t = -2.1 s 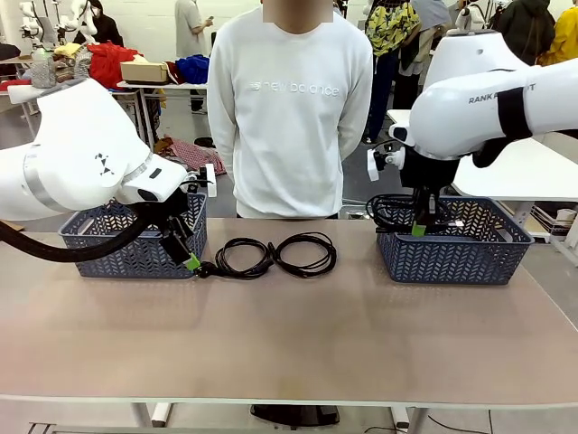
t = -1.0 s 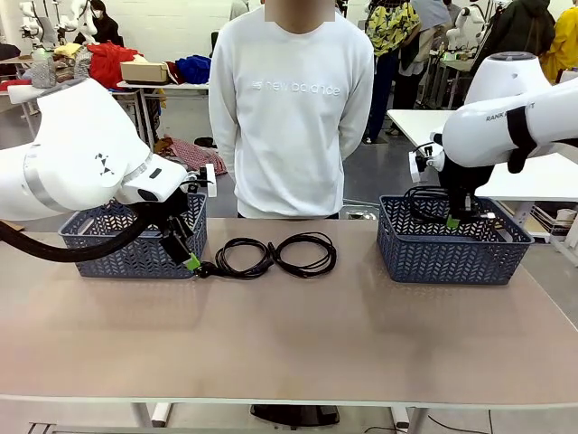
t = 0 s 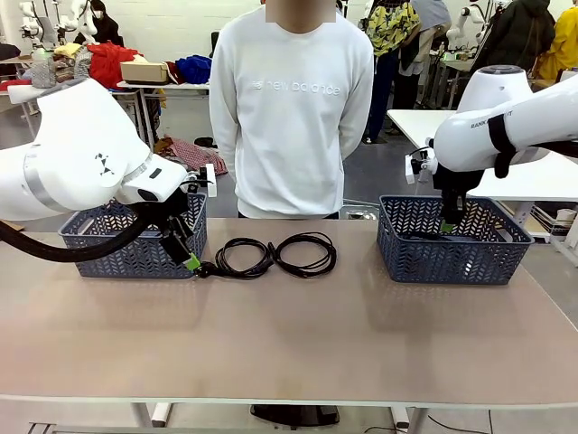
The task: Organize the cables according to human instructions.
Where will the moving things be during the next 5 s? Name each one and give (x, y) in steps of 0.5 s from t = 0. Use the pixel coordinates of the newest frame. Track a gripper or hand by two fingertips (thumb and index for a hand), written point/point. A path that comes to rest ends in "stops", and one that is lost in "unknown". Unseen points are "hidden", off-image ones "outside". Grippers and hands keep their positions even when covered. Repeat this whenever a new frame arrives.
hand on the right: outside outside outside outside outside outside outside (339, 223)/(341, 231) (355, 176)/(359, 186) (403, 172)/(416, 185) (416, 176)/(432, 193)
robot's right gripper: (445, 214)/(446, 231) (445, 209)/(446, 231) (446, 209)/(448, 232) (445, 209)/(447, 232) (438, 207)/(435, 228) (427, 218)/(420, 241) (412, 236)/(404, 260) (410, 240)/(402, 265) stops

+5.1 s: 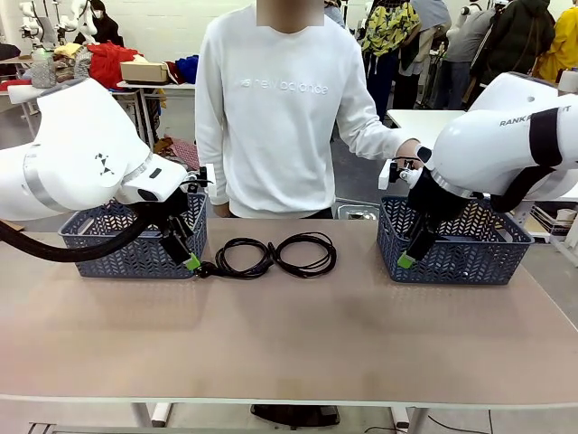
hand on the left: (228, 220)/(225, 230) (237, 224)/(233, 233) stops
robot's right gripper: (410, 240)/(402, 265) (398, 237)/(390, 260) (355, 228)/(343, 247) (327, 230)/(312, 248) (324, 231)/(309, 249) (323, 231)/(308, 249) (317, 240)/(298, 256) (305, 246)/(285, 263) (300, 251)/(279, 268) (300, 254)/(280, 271) (298, 255)/(278, 272)

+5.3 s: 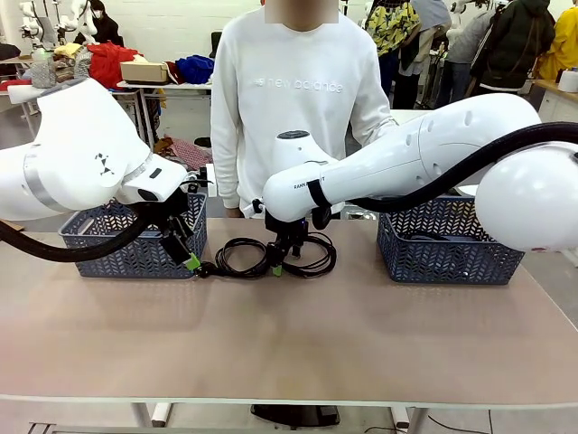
thin black coiled cable: (303, 254) (305, 253) (307, 252) (309, 251) (317, 226) (336, 202) (377, 197) (412, 201) (441, 203) (443, 210) (443, 240)
robot's right gripper: (296, 260)/(280, 273) (291, 263)/(284, 269) (287, 265)/(284, 267) (293, 262)/(290, 263) (303, 239)/(299, 241) (329, 215)/(328, 217) (380, 216)/(380, 218) (424, 224)/(424, 226) (444, 221)/(444, 224) (447, 228)/(447, 231) (447, 224)/(447, 234)

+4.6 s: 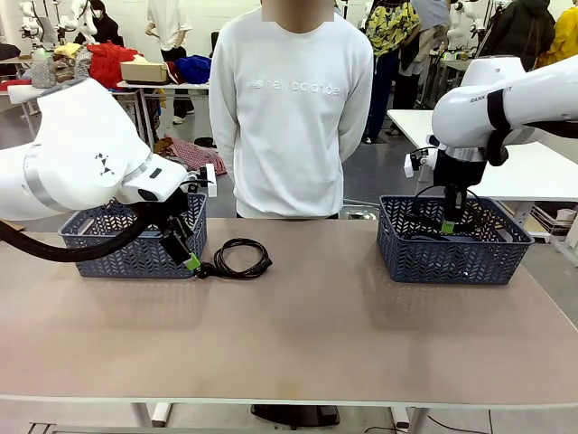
thin black coiled cable: (443, 212) (443, 247) stops
hand on the left: outside outside outside outside outside outside outside outside outside (207, 165)/(195, 180) (167, 178)/(151, 194)
robot's right gripper: (447, 229)/(447, 233) (447, 221)/(446, 234) (447, 216)/(444, 234) (447, 217)/(445, 235) (447, 219)/(444, 237) (429, 212)/(421, 228) (402, 214)/(387, 231) (385, 225)/(369, 244) (380, 224)/(363, 243) stops

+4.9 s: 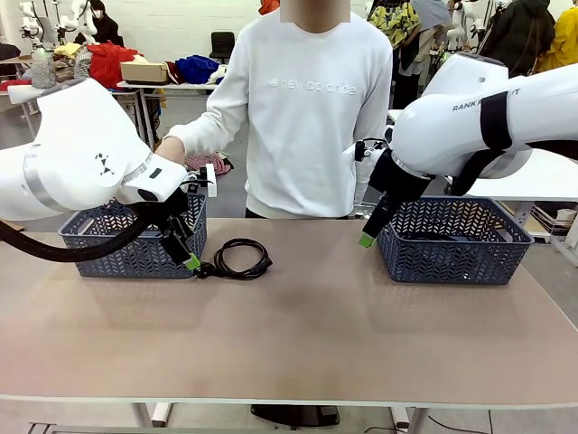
hand on the left: (167, 177)/(152, 193) (164, 184)/(149, 202) (163, 187)/(148, 206) (162, 188)/(148, 208) stops
robot's left gripper: (195, 266)/(191, 236) (195, 266)/(191, 236) (195, 266)/(191, 236) (208, 258)/(210, 226) (223, 261)/(231, 234) (230, 266)/(239, 243) (232, 267)/(240, 245) (233, 268)/(241, 246) (232, 279)/(239, 257) (234, 284)/(241, 263) (235, 284)/(241, 263)

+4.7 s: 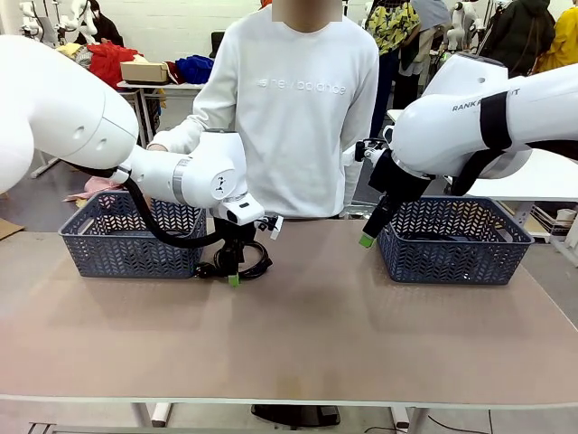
black coiled power cord: (238, 259) (238, 259) (238, 259) (238, 259) (241, 254) (245, 246) (250, 206) (227, 183) (186, 187) (155, 201) (145, 205)
hand on the left: (163, 193)/(150, 211) (163, 193)/(151, 211) (164, 193)/(152, 212) (167, 190)/(156, 209) (187, 187)/(177, 205) (217, 186)/(209, 200) outside outside outside outside outside
robot's left gripper: (235, 284)/(242, 263) (234, 284)/(241, 262) (235, 282)/(240, 266) (237, 277)/(238, 274) (238, 277)/(239, 273) (244, 266)/(245, 263) (249, 221)/(251, 217) (232, 194)/(233, 191) (179, 194)/(181, 190) (155, 215)/(156, 211) (137, 220)/(139, 215)

